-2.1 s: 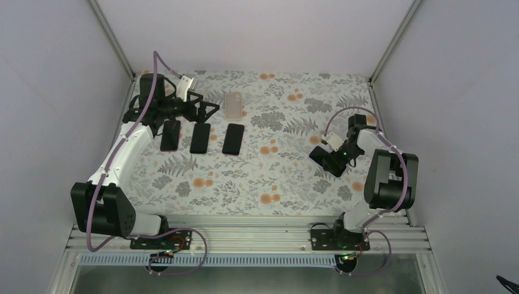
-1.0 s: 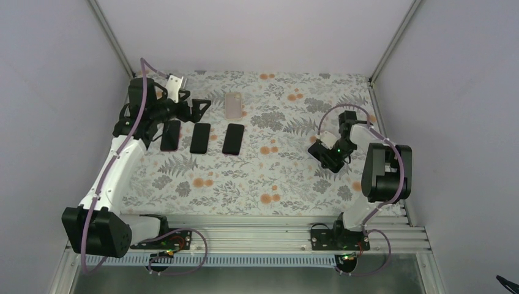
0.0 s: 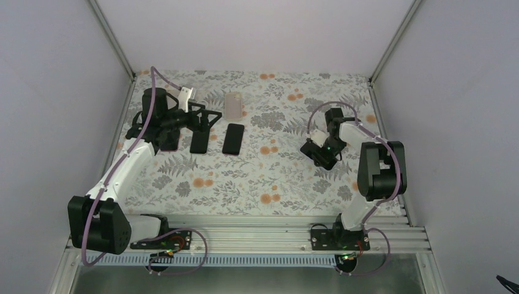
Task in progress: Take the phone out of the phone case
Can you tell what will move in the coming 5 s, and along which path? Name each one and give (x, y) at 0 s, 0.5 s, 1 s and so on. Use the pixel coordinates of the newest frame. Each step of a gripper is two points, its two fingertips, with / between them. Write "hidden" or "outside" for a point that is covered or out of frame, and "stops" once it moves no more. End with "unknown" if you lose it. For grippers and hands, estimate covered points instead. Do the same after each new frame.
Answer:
black phone: (318, 155) (318, 157) (319, 159) (301, 147) (279, 135) (258, 125) (253, 128) (253, 134) (258, 148) (264, 160) (264, 162)
lavender phone case: (318, 155) (318, 157) (319, 159) (301, 147) (279, 135) (258, 125) (253, 128) (253, 134) (258, 148) (264, 160) (264, 162)
robot's left gripper: (205, 107)/(221, 114) (205, 107)/(221, 115) (205, 108)/(221, 115) (206, 110)/(222, 116) (219, 119)/(230, 122) (234, 123)/(241, 126) (239, 123)/(241, 123) (238, 127)/(240, 128) (245, 141)/(245, 143) (253, 151)/(253, 153) (255, 150)/(255, 155)
robot's right gripper: (316, 164)/(327, 153) (318, 168)/(328, 157) (319, 168)/(327, 158) (301, 145)/(310, 135) (272, 134)/(282, 122) (257, 137)/(266, 123) (252, 137)/(261, 123) (249, 143)/(263, 121) (257, 157)/(265, 138) (259, 161)/(261, 153) (261, 160)/(261, 158)

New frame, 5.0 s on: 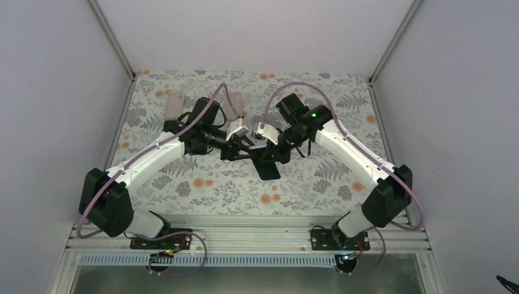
black phone: (264, 162) (260, 135) (256, 121) (256, 119) (256, 120) (257, 119) (259, 118) (260, 122) stops
lavender phone case: (264, 162) (260, 134) (256, 121) (256, 119) (256, 120) (257, 119) (259, 118) (260, 122) stops
robot's left gripper: (255, 148)/(255, 156) (245, 125)/(246, 139) (238, 129)/(238, 145) (238, 132)/(238, 143) (239, 131)/(239, 142) (240, 134)/(239, 144) (239, 136)/(239, 139) (239, 133)/(239, 135) (239, 129)/(239, 135) (238, 134)/(236, 145) (240, 132)/(238, 144)
robot's right gripper: (261, 160)/(261, 158) (258, 133)/(258, 131) (254, 112)/(254, 111) (256, 114)/(255, 112) (257, 115)/(256, 113) (257, 115)/(257, 113) (259, 114)/(258, 112) (261, 117)/(260, 115) stops

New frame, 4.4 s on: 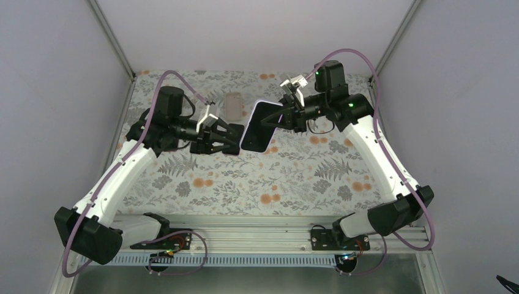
robot's left gripper: (237, 134)/(236, 145) (240, 132)/(238, 144) (242, 132)/(239, 145) (243, 130)/(240, 145) (243, 136)/(240, 149) (243, 135)/(241, 144) (242, 135)/(240, 143) (242, 130)/(242, 136) (243, 128)/(244, 132) (248, 130)/(248, 135) (253, 135)/(253, 139)

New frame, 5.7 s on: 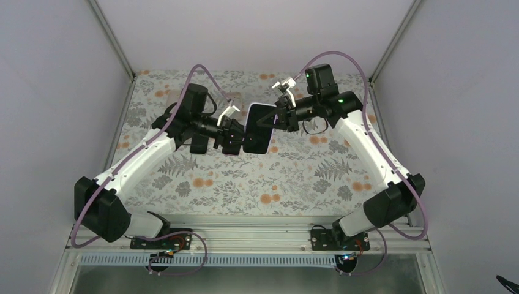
black phone: (259, 128) (254, 117) (247, 107) (242, 105) stops
lavender phone case: (259, 128) (254, 117) (247, 107) (242, 106) (239, 107) (241, 106) (240, 108) stops
robot's left gripper: (254, 139)/(254, 141) (249, 127)/(249, 128) (242, 120)/(243, 120) (239, 117)/(239, 116) stops
robot's right gripper: (256, 124)/(256, 123) (252, 121)/(252, 112) (259, 104)/(267, 90) (249, 111)/(259, 96) (238, 122)/(247, 106) (236, 124)/(245, 108) (237, 126)/(243, 114) (236, 127)/(244, 111) (235, 125)/(243, 110) (239, 121)/(244, 110) (243, 117)/(243, 115)

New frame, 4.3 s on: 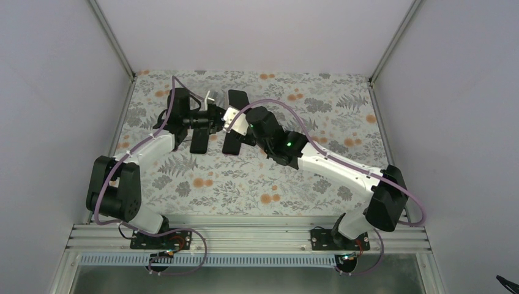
black phone: (241, 108) (242, 108) (242, 108) (242, 103) (260, 83) (276, 79) (277, 80) (275, 84) (275, 84) (279, 72) (281, 62)
lavender phone case: (240, 110) (240, 110) (239, 111) (238, 112) (234, 102) (246, 97) (261, 99) (261, 104) stops
robot's left gripper: (238, 119)/(238, 118) (237, 118)/(238, 117) (237, 119)/(238, 117) (236, 120)/(237, 119) (229, 114)/(230, 113) (251, 103)/(252, 103) (259, 109)/(260, 108) (257, 110)/(262, 109) (251, 108)/(262, 107) (238, 82)/(251, 80) (226, 56)/(239, 56)
robot's right gripper: (237, 123)/(244, 109) (241, 119)/(243, 115) (245, 112)/(246, 111) (252, 108)/(252, 107) (269, 93)/(269, 93) (286, 88)/(287, 88) (288, 88)/(289, 87) (285, 90)/(286, 90) (285, 91)/(286, 90) (289, 85)/(290, 84) (297, 65)/(298, 65)

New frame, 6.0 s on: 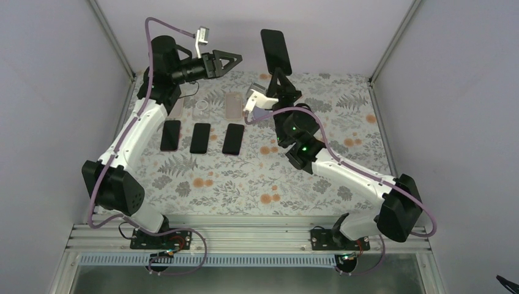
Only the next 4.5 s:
black phone: (276, 52) (267, 57) (262, 62) (260, 66) (257, 68) (252, 73) (250, 93) (253, 122) (258, 137) (260, 139)
robot's left gripper: (234, 61)/(242, 58) (247, 65)/(254, 65) (250, 67)/(254, 66) (253, 71)/(255, 69) (253, 72)/(253, 72) (245, 72)/(245, 72) (245, 86)/(246, 85) (251, 131)/(252, 131) (255, 138)/(256, 138) (257, 140)/(258, 139)
robot's right gripper: (276, 70)/(277, 70) (267, 77)/(267, 76) (263, 82)/(263, 82) (260, 86)/(261, 86) (259, 91)/(260, 89) (258, 99)/(264, 87) (259, 114)/(270, 92) (266, 107)/(283, 84) (270, 105)/(288, 82) (265, 111)/(283, 88)

